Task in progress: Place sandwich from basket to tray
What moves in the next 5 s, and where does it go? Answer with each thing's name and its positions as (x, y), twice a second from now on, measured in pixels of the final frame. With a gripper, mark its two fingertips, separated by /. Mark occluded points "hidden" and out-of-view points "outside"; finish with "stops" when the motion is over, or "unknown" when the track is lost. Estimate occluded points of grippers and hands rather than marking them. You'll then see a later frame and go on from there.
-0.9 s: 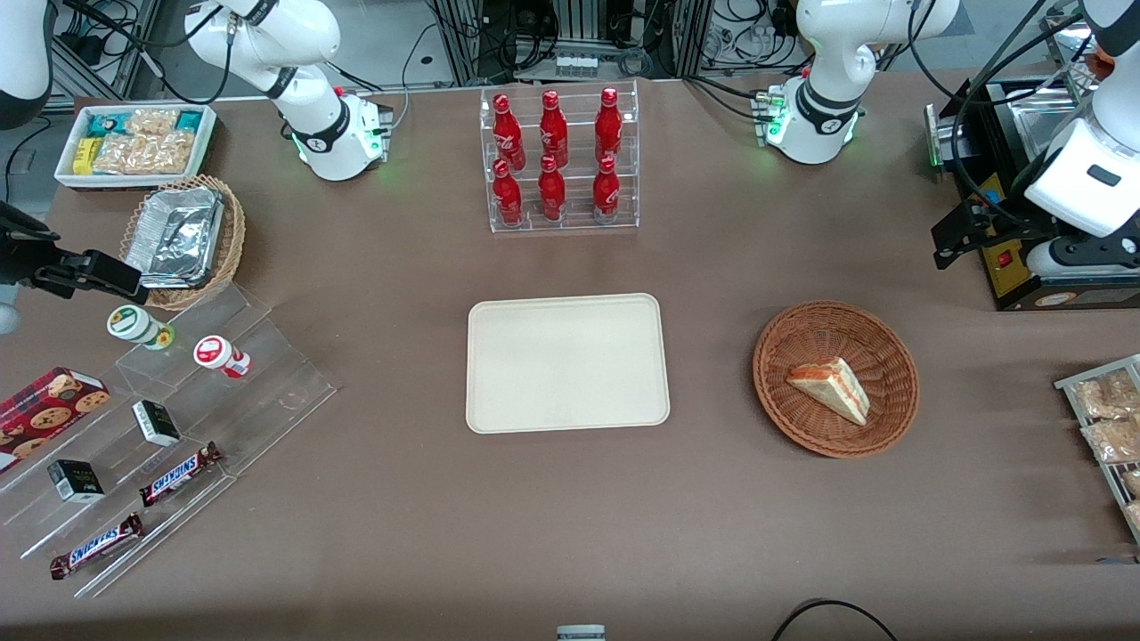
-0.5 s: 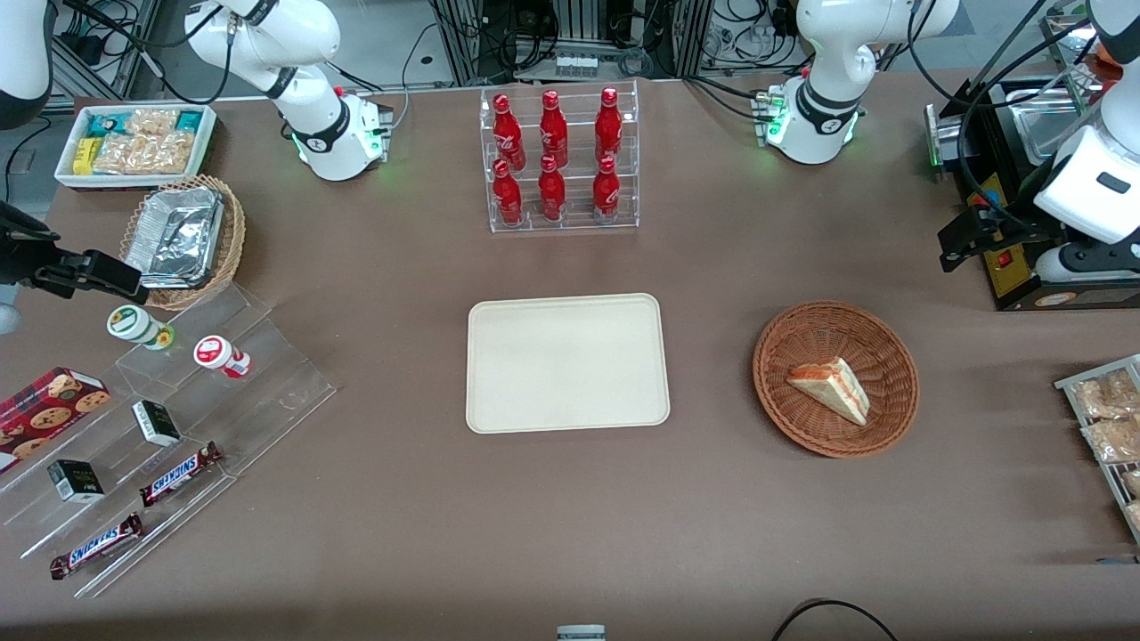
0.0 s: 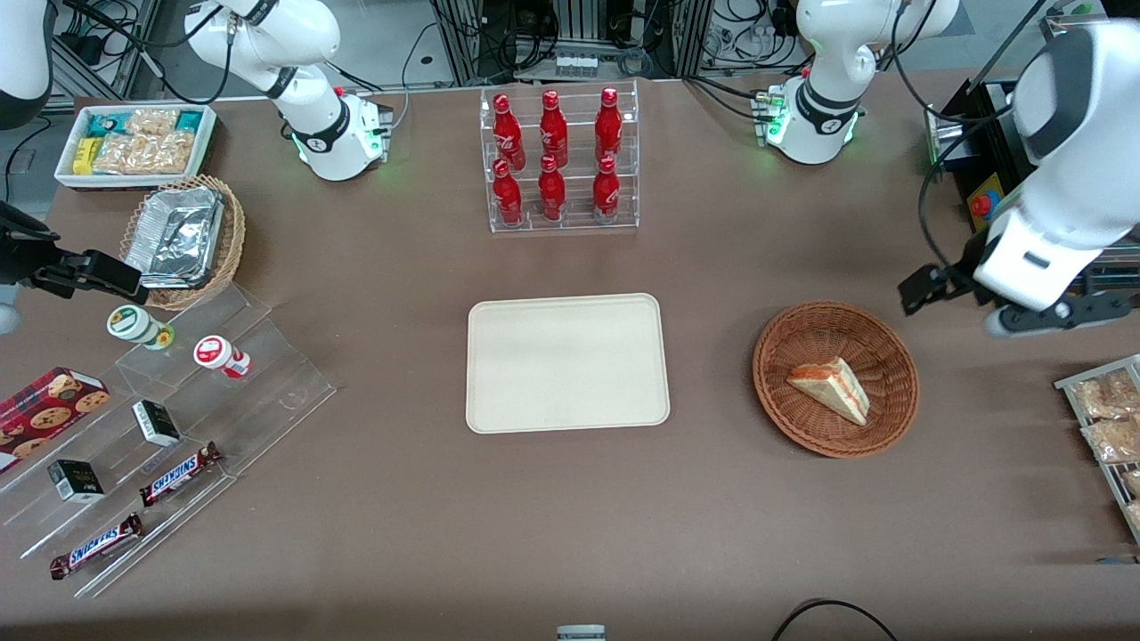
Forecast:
triangular sandwich: (830, 388) (830, 388) (830, 388) (830, 388) (830, 388) (833, 394) (767, 394) (664, 388) (609, 383) (582, 377) (563, 370)
gripper: (906, 312)/(971, 301) (869, 356)/(913, 328) (841, 366)/(874, 334) (822, 379)/(854, 347) (816, 389)/(845, 359) (825, 388)/(836, 377) (839, 373)/(846, 368) (671, 347)/(679, 344) (565, 337)/(573, 337) (559, 341)/(566, 341) (549, 341)/(573, 343)

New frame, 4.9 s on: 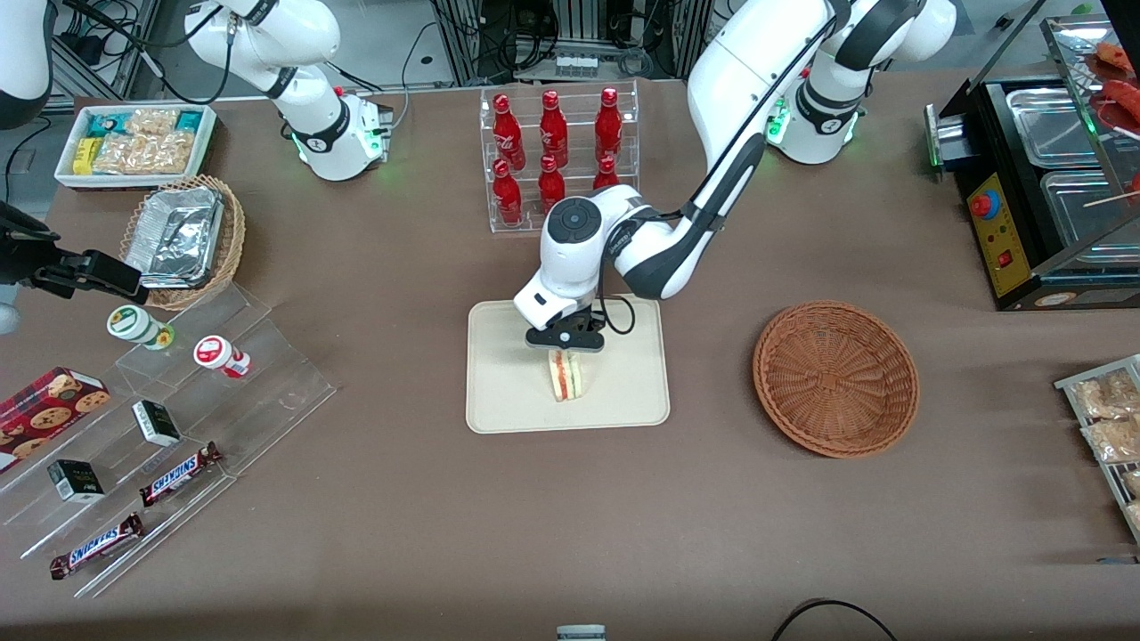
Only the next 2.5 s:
gripper: (555, 340)/(570, 341) (528, 342)/(579, 345) (606, 343)/(666, 331) (763, 332)/(829, 313) (903, 274)/(976, 266) (934, 239)/(1007, 235)

